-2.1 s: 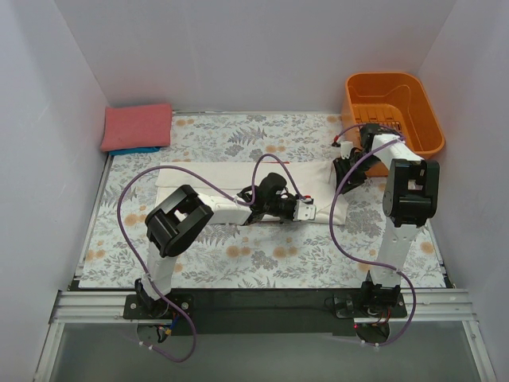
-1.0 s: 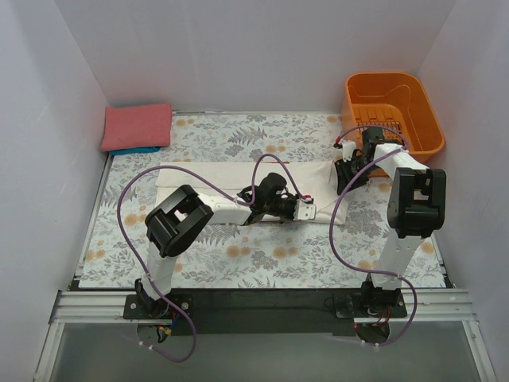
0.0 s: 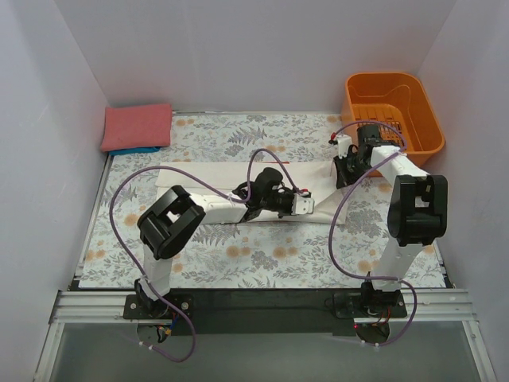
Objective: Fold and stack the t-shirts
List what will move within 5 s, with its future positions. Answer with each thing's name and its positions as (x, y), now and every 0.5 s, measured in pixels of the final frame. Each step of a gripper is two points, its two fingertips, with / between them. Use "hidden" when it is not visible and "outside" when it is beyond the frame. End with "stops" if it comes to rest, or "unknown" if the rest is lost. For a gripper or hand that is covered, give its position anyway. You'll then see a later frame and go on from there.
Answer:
white t-shirt with red Coca-Cola print: (251, 193) (251, 193) (251, 193) (251, 193) (251, 193) (251, 193) (245, 183) (242, 178) (240, 176) (239, 179) (247, 198)
robot's left gripper: (306, 216)/(306, 216) (293, 177)/(293, 177) (284, 173)/(284, 173) (279, 185)/(279, 185) (266, 197)/(267, 199) (214, 172)/(216, 172) (185, 216)/(187, 216) (219, 251)/(220, 252) (255, 213)/(256, 214) (215, 217)/(216, 218) (266, 258)/(266, 258)
robot's right gripper: (338, 186)/(338, 186) (329, 160)/(329, 160) (323, 160)/(323, 160) (325, 179)/(325, 179) (325, 190)/(334, 185) (308, 204)/(312, 199) (308, 186)/(312, 180) (297, 142)/(306, 130) (308, 123)/(323, 111) (303, 156)/(317, 145) (311, 154)/(325, 144)

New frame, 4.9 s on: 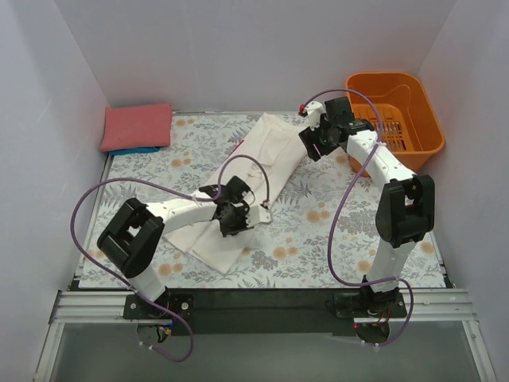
white t-shirt with red Coca-Cola print: (242, 193) (265, 216) (265, 216) (265, 209) (253, 190) stops
robot's left gripper: (236, 240)/(237, 241) (289, 236)/(290, 236) (259, 178)/(259, 178) (251, 176)/(251, 176) (240, 157)/(240, 157) (241, 157)/(241, 157) (242, 157)/(244, 154) (218, 134)/(233, 137) (217, 256)/(222, 270) (222, 260)/(228, 273) (225, 262)/(228, 269)
robot's right gripper: (308, 155)/(323, 144) (310, 148)/(320, 140) (295, 164)/(300, 160) (291, 156)/(296, 152) (284, 141)/(289, 135) (284, 134)/(289, 127) (280, 132)/(292, 118) (278, 121)/(293, 95) (282, 248)/(279, 235) (286, 263)/(282, 251) (287, 262)/(285, 255)

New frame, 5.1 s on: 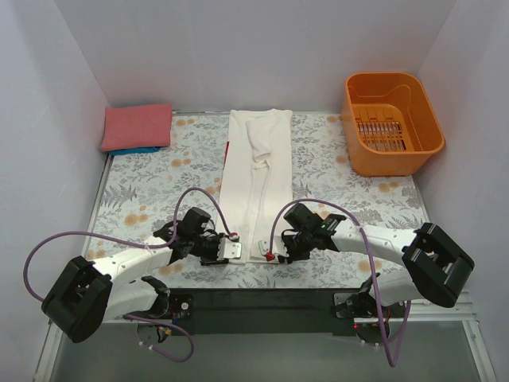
white t-shirt with red Coca-Cola print: (255, 188) (256, 194) (257, 186) (257, 173) (258, 167) (258, 166) (258, 166) (258, 166) (258, 171) (258, 189) (258, 206)
robot's left gripper: (226, 263)/(228, 268) (228, 269)/(229, 270) (232, 237)/(232, 237) (237, 191)/(237, 191) (239, 176)/(239, 176) (233, 167)/(238, 171) (226, 173)/(234, 177) (231, 212)/(237, 217) (231, 216)/(231, 216) (233, 183)/(233, 183) (230, 226)/(230, 226)
robot's right gripper: (286, 260)/(285, 256) (288, 260)/(288, 260) (288, 233)/(288, 233) (288, 188)/(288, 188) (288, 170)/(288, 170) (288, 172)/(288, 161) (285, 183)/(284, 173) (288, 221)/(286, 210) (288, 210)/(288, 210) (292, 174)/(292, 174) (299, 206)/(299, 206)

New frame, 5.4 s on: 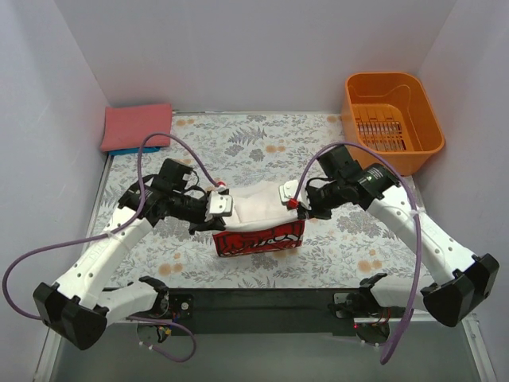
white t-shirt with red Coca-Cola print: (258, 219) (256, 219) (254, 215) (253, 215) (251, 230) (246, 233) (250, 218) (250, 214) stops
robot's left gripper: (225, 236)/(225, 236) (222, 217)/(222, 217) (222, 195)/(222, 195) (223, 198)/(223, 198) (223, 216)/(223, 216) (218, 212)/(218, 212) (221, 200)/(221, 200) (215, 169)/(222, 165) (245, 227)/(249, 216) (232, 223)/(235, 211) (187, 191)/(188, 178)
robot's right gripper: (297, 215)/(297, 215) (290, 199)/(290, 199) (285, 183)/(285, 183) (278, 185)/(278, 185) (283, 214)/(283, 214) (276, 201)/(276, 201) (275, 187)/(275, 187) (270, 170)/(275, 158) (262, 232)/(265, 229) (274, 230)/(278, 230) (244, 215)/(248, 202)

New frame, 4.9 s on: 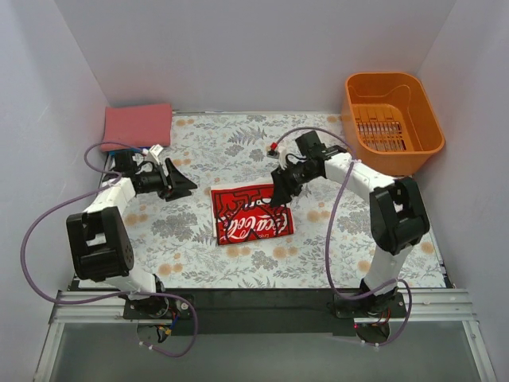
white t-shirt with red Coca-Cola print: (252, 214) (251, 213) (251, 213) (251, 212) (251, 211) (251, 212) (243, 209) (219, 181) (195, 152) (178, 128) (167, 109)
robot's left gripper: (196, 191)/(198, 179) (183, 206)/(183, 189) (183, 214)/(184, 196) (183, 214)/(184, 197) (195, 223)/(196, 201) (222, 223)/(224, 199) (229, 206)/(229, 197) (225, 176)/(225, 176) (191, 133)/(191, 133) (178, 116)/(178, 116) (163, 96)/(163, 96)
robot's right gripper: (269, 206)/(274, 200) (221, 240)/(222, 225) (219, 244)/(220, 231) (218, 248)/(218, 237) (219, 236)/(219, 236) (214, 231)/(214, 231) (210, 229)/(210, 229) (216, 223)/(220, 199) (244, 210)/(251, 185) (248, 211)/(255, 186) (250, 211)/(256, 186)

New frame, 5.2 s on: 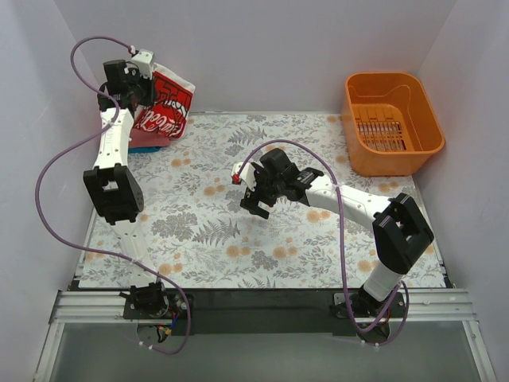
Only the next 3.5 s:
white t-shirt with red Coca-Cola print: (164, 103) (160, 111) (154, 117) (148, 120) (147, 123) (143, 125) stops
robot's left gripper: (162, 93)/(162, 93) (162, 102)/(162, 102) (147, 94)/(147, 94) (139, 113)/(140, 113) (134, 110)/(134, 110) (110, 108)/(126, 104) (108, 98)/(124, 89) (205, 144)/(223, 135)
robot's right gripper: (250, 211)/(257, 186) (252, 214)/(259, 189) (252, 214)/(259, 189) (253, 215)/(259, 190) (253, 215)/(260, 190) (254, 216)/(260, 191) (259, 210)/(268, 187) (290, 166)/(308, 152)

